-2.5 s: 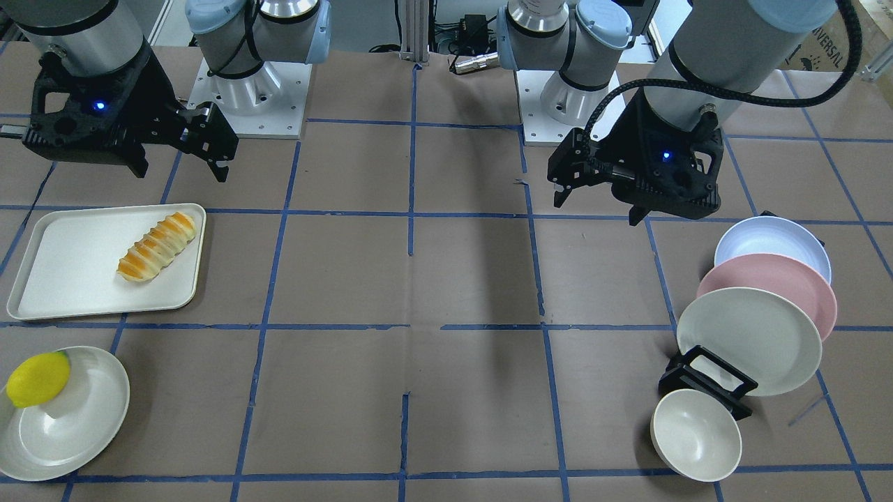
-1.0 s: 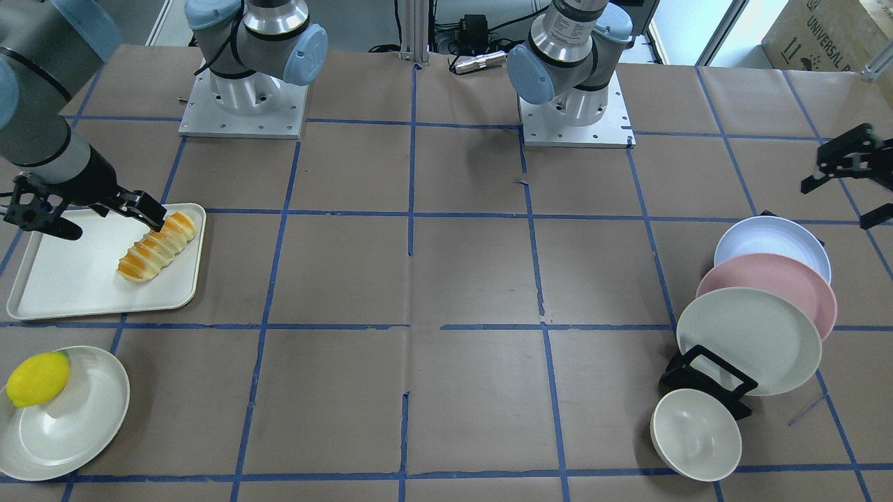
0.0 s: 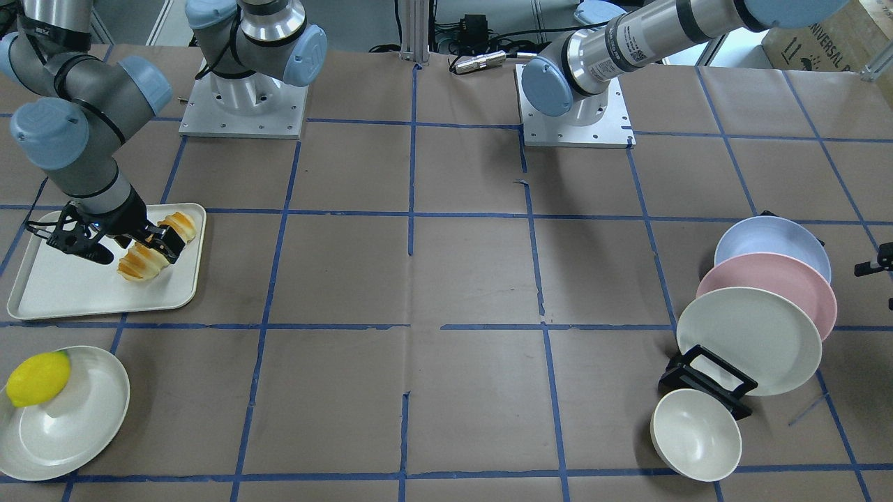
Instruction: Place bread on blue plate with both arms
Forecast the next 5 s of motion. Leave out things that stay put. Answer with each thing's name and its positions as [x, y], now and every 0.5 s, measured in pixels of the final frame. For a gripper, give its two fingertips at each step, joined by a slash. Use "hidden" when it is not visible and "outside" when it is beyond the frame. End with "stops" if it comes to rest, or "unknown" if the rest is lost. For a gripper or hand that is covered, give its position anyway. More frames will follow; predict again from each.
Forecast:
striped bread loaf: [156, 245] [156, 245] [152, 238] [149, 232] [140, 205] [158, 187] [198, 179] [227, 178] [246, 184] [265, 189] [278, 195]
blue plate: [773, 261] [773, 261] [773, 261] [773, 261] [782, 259] [792, 241] [801, 211] [748, 210] [638, 235] [528, 261] [457, 286]
robot's left gripper: [888, 301]/[857, 271] [847, 315]/[822, 287] [829, 313]/[807, 286] [817, 303]/[800, 283] [818, 290]/[816, 288] [843, 273]/[841, 271] [857, 235]/[855, 233] [837, 225]/[835, 223] [726, 252]/[723, 251] [589, 270]/[586, 269] [480, 293]/[476, 293]
robot's right gripper: [173, 258]/[129, 244] [174, 264]/[134, 253] [158, 263]/[147, 260] [145, 250]/[138, 248] [132, 216]/[126, 216] [149, 202]/[142, 202] [193, 194]/[186, 194] [237, 190]/[230, 190] [259, 192]/[252, 192] [274, 198]/[268, 199] [286, 206]/[281, 208]

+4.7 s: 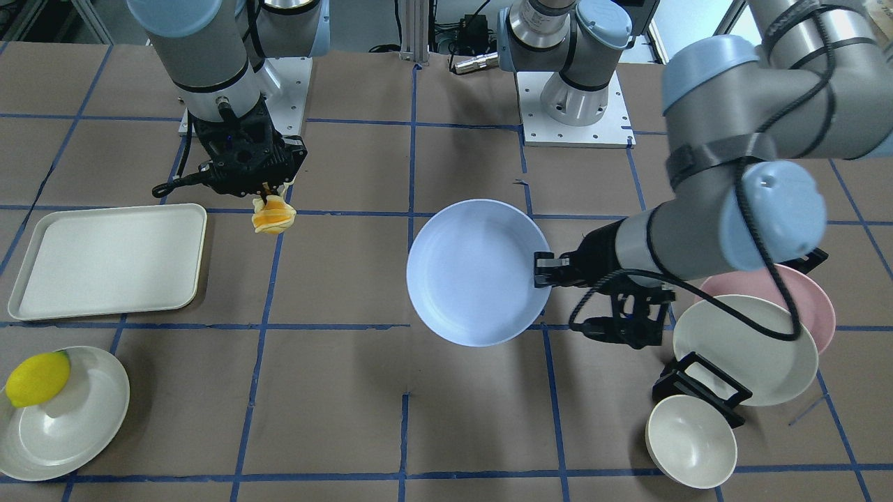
striped bread loaf: [274, 191] [281, 198] [288, 206] [328, 236] [359, 268] [379, 301] [393, 322] [397, 324] stops
blue plate: [480, 272] [439, 297] [398, 322] stops
robot's left gripper: [542, 280]/[538, 280] [451, 294]/[446, 295] [473, 287]/[434, 289] [558, 306]/[507, 305] [701, 279]/[642, 277] [808, 213]/[740, 211] [806, 202]/[736, 200] [803, 202]/[734, 199] [801, 201]/[732, 198] [764, 200]/[693, 193] [689, 196]/[615, 184]
robot's right gripper: [277, 201]/[271, 203] [291, 212]/[286, 214] [294, 215]/[288, 217] [333, 229]/[328, 231] [371, 277]/[366, 279] [396, 321]/[391, 324] [396, 326]/[389, 329] [407, 314]/[375, 329] [405, 302]/[357, 323] [324, 254]/[265, 268] [263, 203]/[199, 210]

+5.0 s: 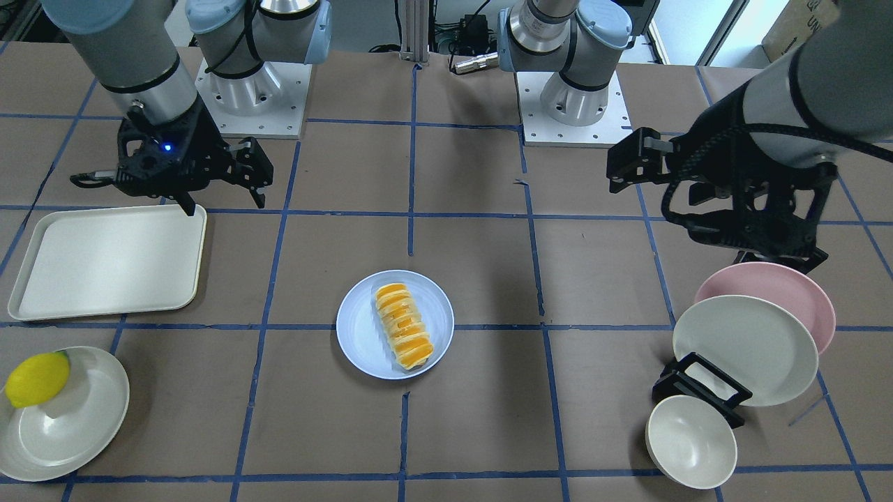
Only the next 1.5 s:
robot's left gripper: [687, 195]/[614, 184] [640, 201]/[568, 188] [622, 200]/[552, 186] [593, 195]/[528, 184]
robot's right gripper: [262, 202]/[198, 209] [242, 142]/[176, 145] [224, 121]/[154, 119] [209, 133]/[133, 132]

